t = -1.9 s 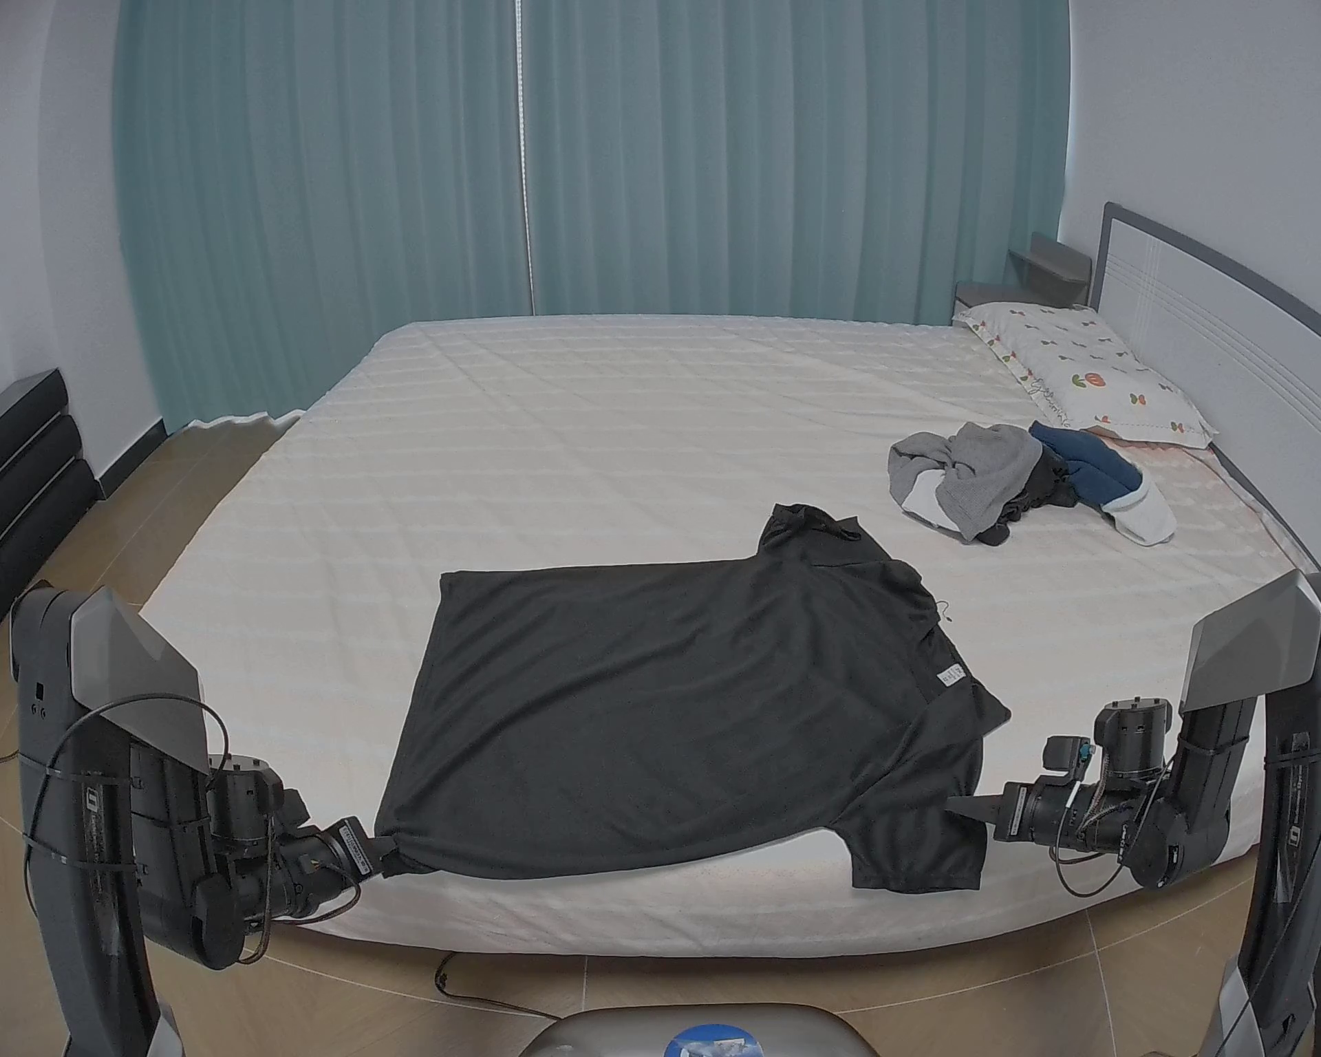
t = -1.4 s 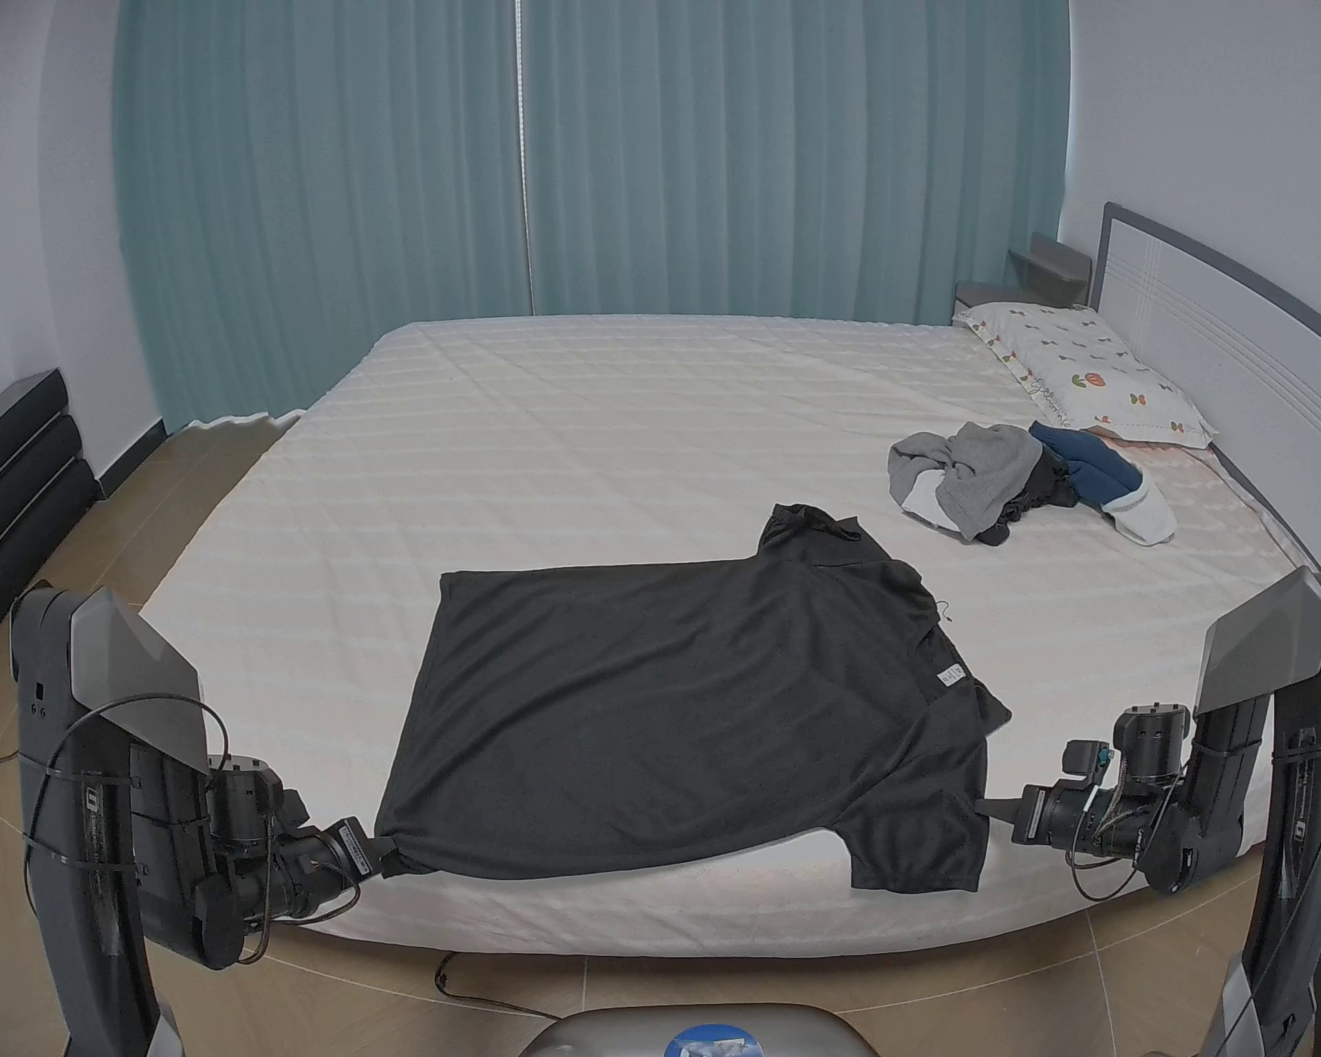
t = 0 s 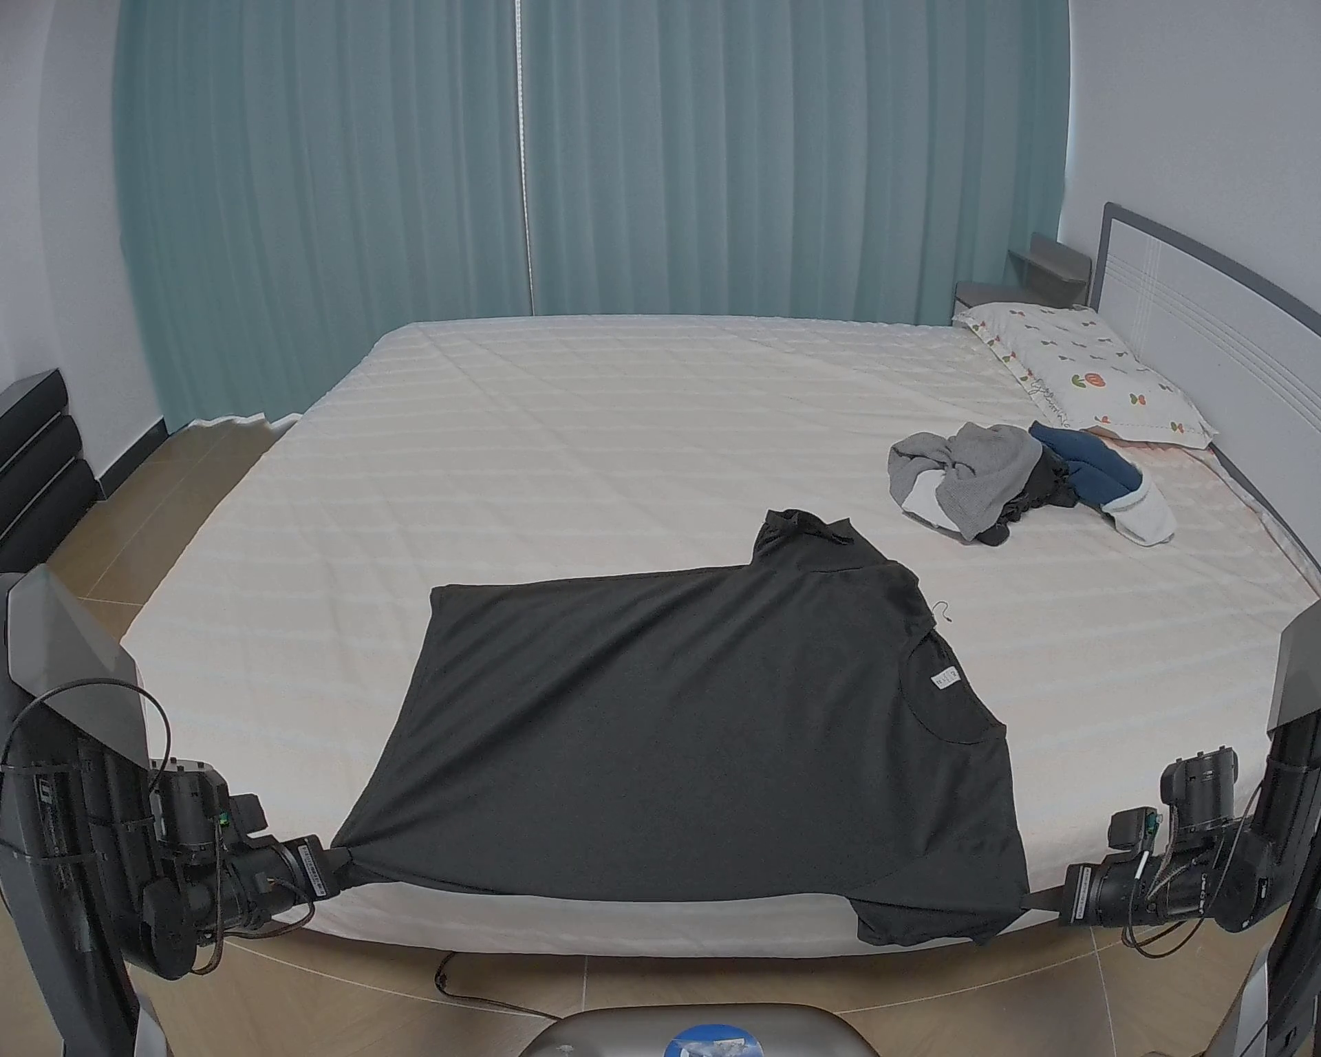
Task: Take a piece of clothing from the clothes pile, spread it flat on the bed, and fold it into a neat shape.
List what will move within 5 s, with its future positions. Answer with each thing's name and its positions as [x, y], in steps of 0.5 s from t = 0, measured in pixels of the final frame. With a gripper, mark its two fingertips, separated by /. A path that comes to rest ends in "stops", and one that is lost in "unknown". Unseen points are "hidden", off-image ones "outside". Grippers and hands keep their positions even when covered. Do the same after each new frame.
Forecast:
black T-shirt: [702, 737] [711, 748] [719, 759] [723, 771] [723, 775] [723, 761] [724, 741] [724, 722] stops
robot's left gripper: [339, 855]/[343, 855] [361, 879]/[365, 878] [370, 891]/[374, 891] [371, 914]/[375, 914] [366, 915]/[370, 915] [367, 816]/[370, 813] [358, 759]/[362, 756] [369, 761]/[373, 758] [373, 779]/[377, 776] [380, 741]/[383, 738] [393, 733]/[396, 730]
robot's right gripper: [1028, 893]/[1031, 893] [1060, 885]/[1063, 885] [1075, 905]/[1079, 905] [1084, 917]/[1088, 916] [1089, 915]/[1093, 914] [1094, 811]/[1097, 811] [1071, 739]/[1074, 740] [1073, 701]/[1076, 702] [1089, 719]/[1092, 721] [1069, 689]/[1072, 690] [1032, 682]/[1035, 683]

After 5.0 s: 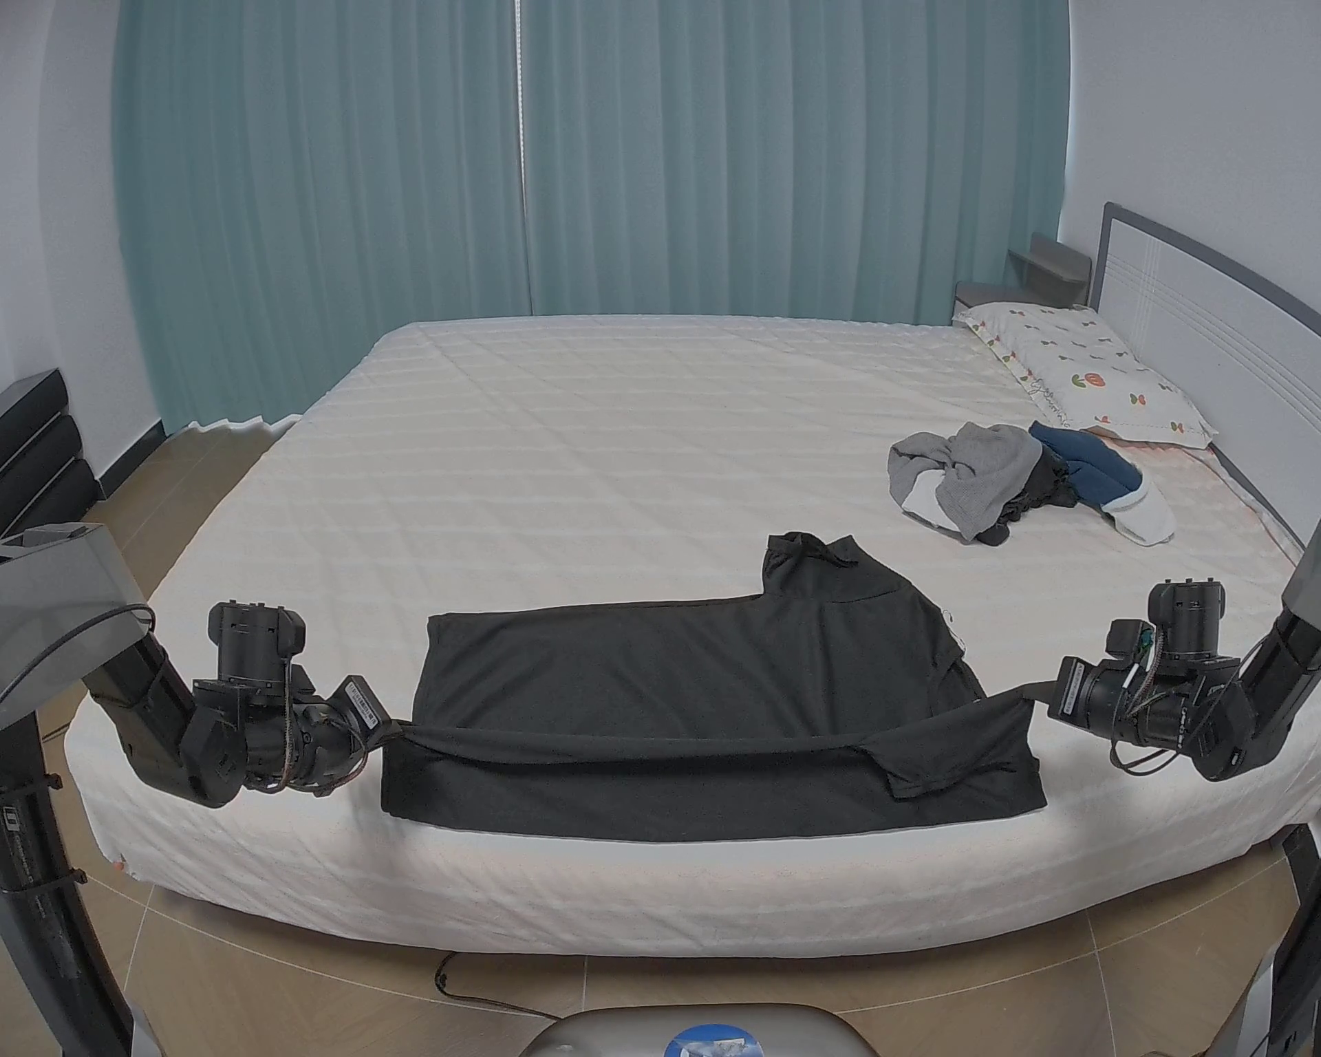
black T-shirt: [720, 712] [719, 712] [718, 712] [718, 715] [719, 731] [720, 749] stops
robot's left gripper: [393, 733]/[396, 730] [405, 726]/[408, 723] [390, 747]/[436, 677] [370, 749]/[413, 675] [382, 778]/[424, 699] [431, 801]/[486, 726] [456, 831]/[527, 773] [447, 793]/[513, 732] [408, 711]/[443, 630] [407, 767]/[446, 689] [454, 802]/[516, 739]
robot's right gripper: [1032, 682]/[1035, 683] [1007, 688]/[1010, 690] [983, 678]/[1019, 700] [994, 659]/[1045, 710] [1003, 709]/[1047, 778] [998, 724]/[1043, 791] [993, 733]/[1040, 799] [987, 736]/[1035, 801] [987, 734]/[1034, 800] [987, 728]/[1032, 792] [989, 741]/[1034, 804]

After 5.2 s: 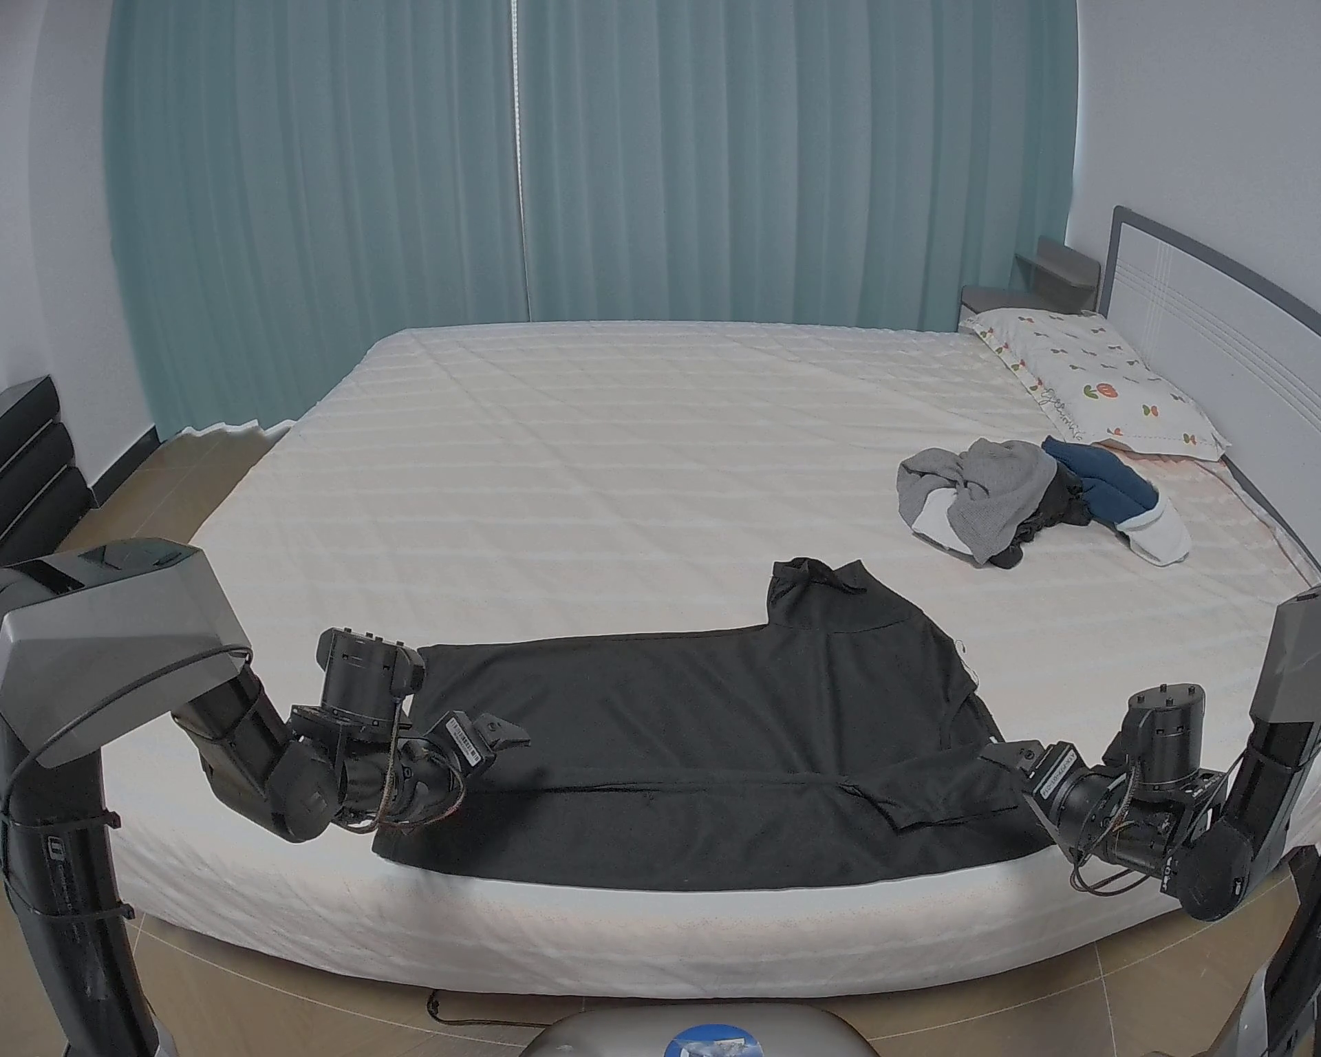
robot's left gripper: [456, 799]/[521, 739] [415, 738]/[462, 666] [408, 704]/[442, 625] [440, 765]/[499, 700] [449, 754]/[515, 698] [414, 700]/[461, 629] [397, 715]/[447, 656] [412, 747]/[469, 698] [422, 745]/[461, 717] [430, 742]/[434, 739] [418, 728]/[422, 725]
robot's right gripper: [990, 744]/[1035, 808] [1002, 736]/[1045, 801] [1003, 743]/[1046, 808] [999, 751]/[1042, 814] [994, 755]/[1037, 815] [990, 766]/[1034, 825] [988, 769]/[1033, 827] [986, 774]/[1031, 832] [984, 777]/[1029, 834] [985, 774]/[1031, 830] [969, 733]/[1028, 769]

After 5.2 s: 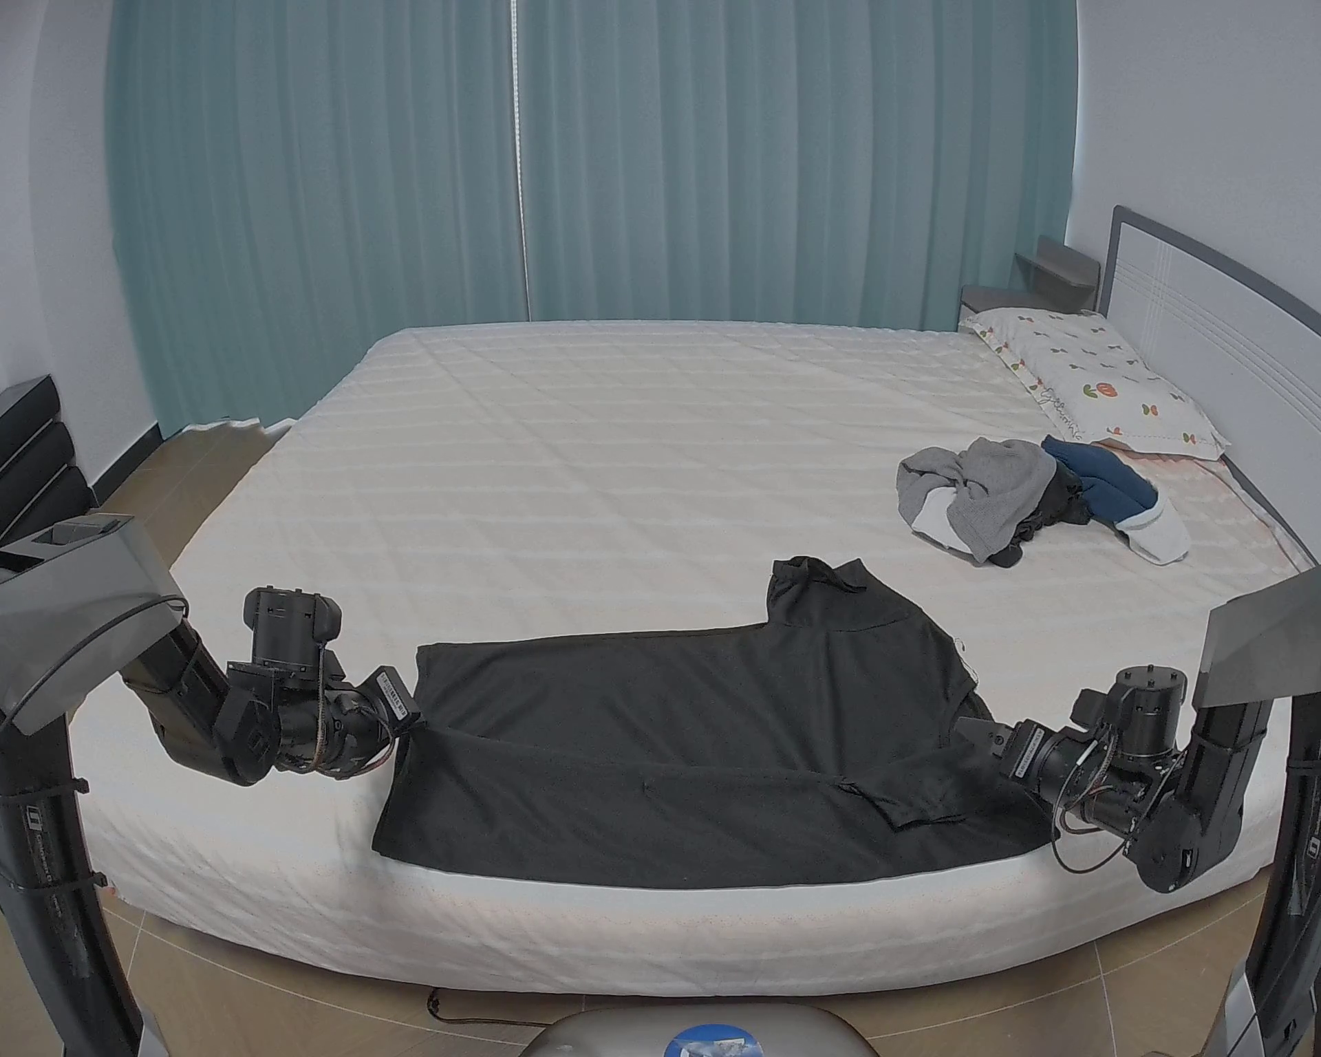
robot's left gripper: [415, 724]/[419, 720] [410, 725]/[414, 721] [402, 728]/[406, 724] [399, 728]/[403, 724] [398, 729]/[402, 726] [398, 730]/[402, 727] [398, 733]/[402, 729] [386, 725]/[390, 721] [356, 759]/[360, 756] [367, 800]/[372, 797] [377, 786]/[382, 783]
robot's right gripper: [967, 713]/[1025, 742] [960, 680]/[1013, 709] [946, 681]/[998, 707] [928, 685]/[980, 708] [935, 701]/[988, 719] [933, 718]/[982, 734] [971, 722]/[974, 723] [993, 716]/[995, 717] [1043, 726]/[1045, 728] [1082, 739]/[1084, 740] [1065, 732]/[1067, 734]

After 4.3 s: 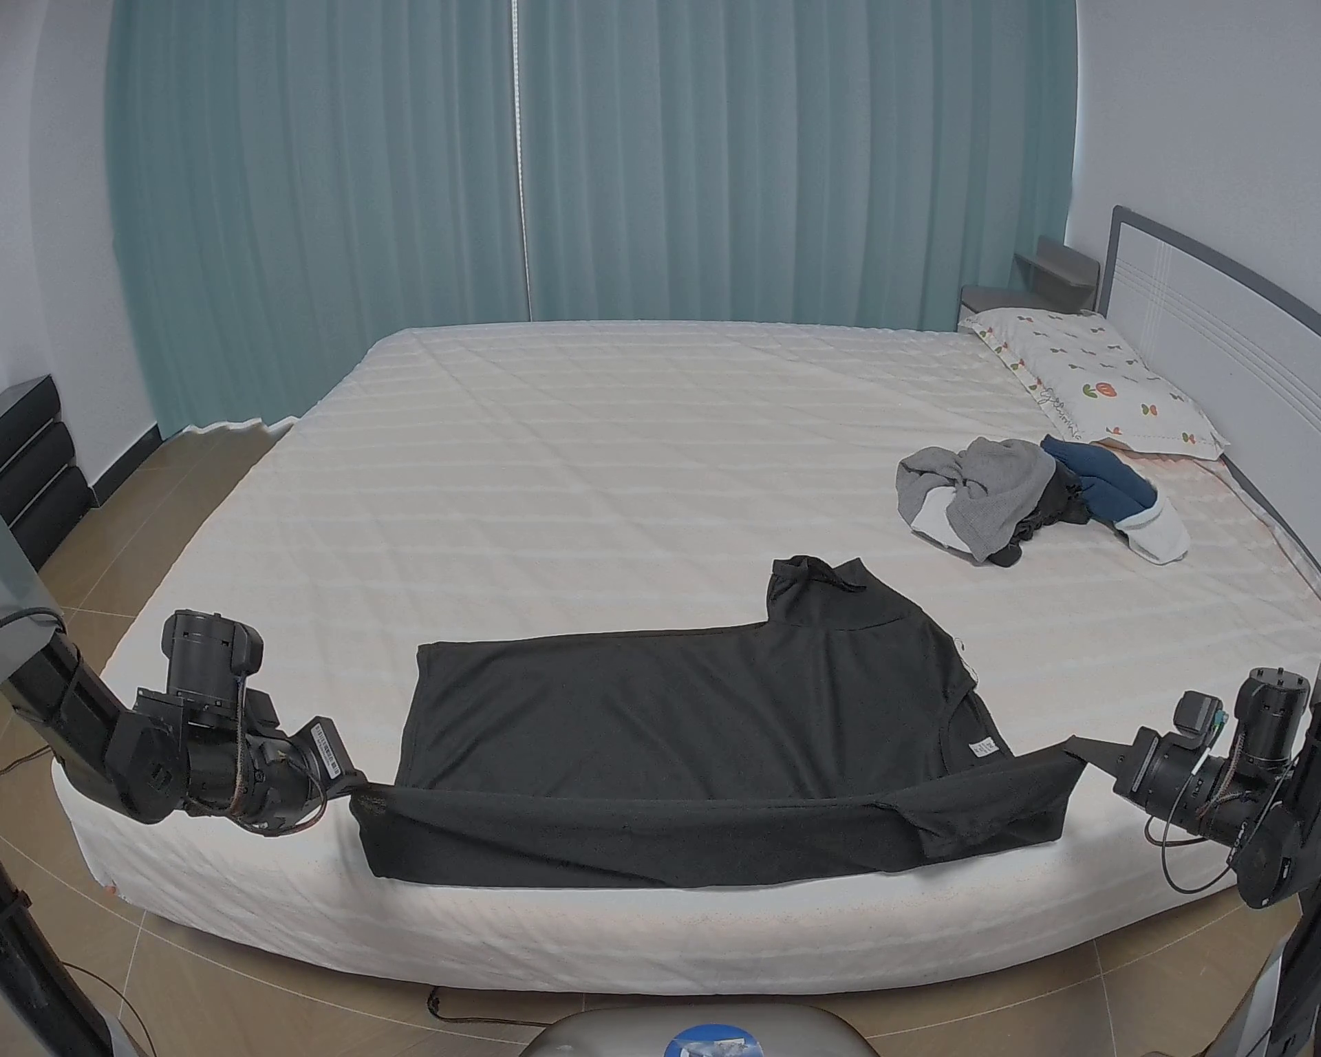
black T-shirt: [720, 749] [720, 752] [719, 753] [718, 751] [718, 751] [718, 751] [720, 789] [718, 797] [701, 803] stops
robot's left gripper: [359, 785]/[363, 782] [372, 794]/[377, 791] [383, 774]/[387, 771] [394, 772]/[398, 769] [372, 797]/[438, 749] [369, 784]/[426, 719] [367, 780]/[421, 710] [372, 779]/[423, 705] [372, 720]/[422, 647] [376, 658]/[431, 605] [377, 693]/[433, 648]
robot's right gripper: [1075, 734]/[1077, 736] [1078, 742]/[1080, 744] [1031, 720]/[1033, 721] [1009, 716]/[1011, 717] [984, 718]/[1019, 735] [1014, 674]/[1056, 714] [1015, 687]/[1058, 730] [1016, 701]/[1059, 744] [1009, 704]/[1053, 747] [990, 733]/[1037, 778] [1014, 762]/[1058, 813]

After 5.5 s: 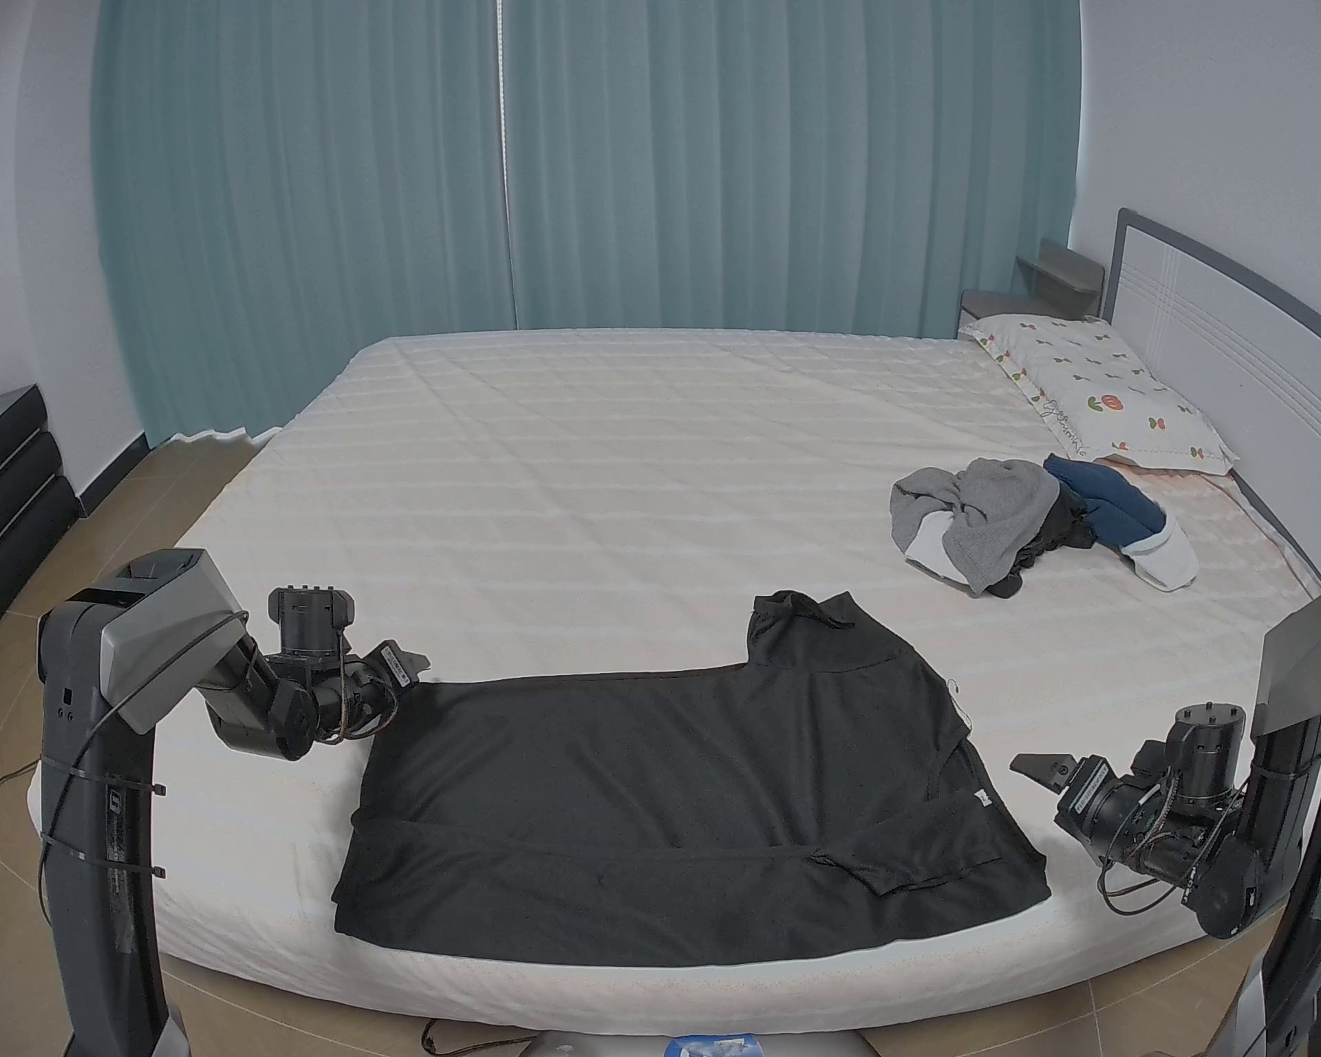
robot's left gripper: [390, 694]/[427, 665] [393, 678]/[396, 676] [389, 674]/[392, 671] [391, 682]/[394, 679] [390, 691]/[393, 688] [390, 693]/[393, 689] [390, 693]/[394, 689] [385, 674]/[388, 671] [379, 668]/[383, 664] [375, 661]/[378, 658] [369, 674]/[373, 671]
robot's right gripper: [1019, 754]/[1060, 809] [1025, 747]/[1064, 803] [981, 662]/[1028, 709] [890, 598]/[954, 631] [854, 600]/[919, 624] [859, 615]/[917, 638] [899, 630]/[902, 631] [913, 598]/[917, 600] [929, 572]/[932, 574] [941, 572]/[944, 574] [938, 592]/[941, 594]

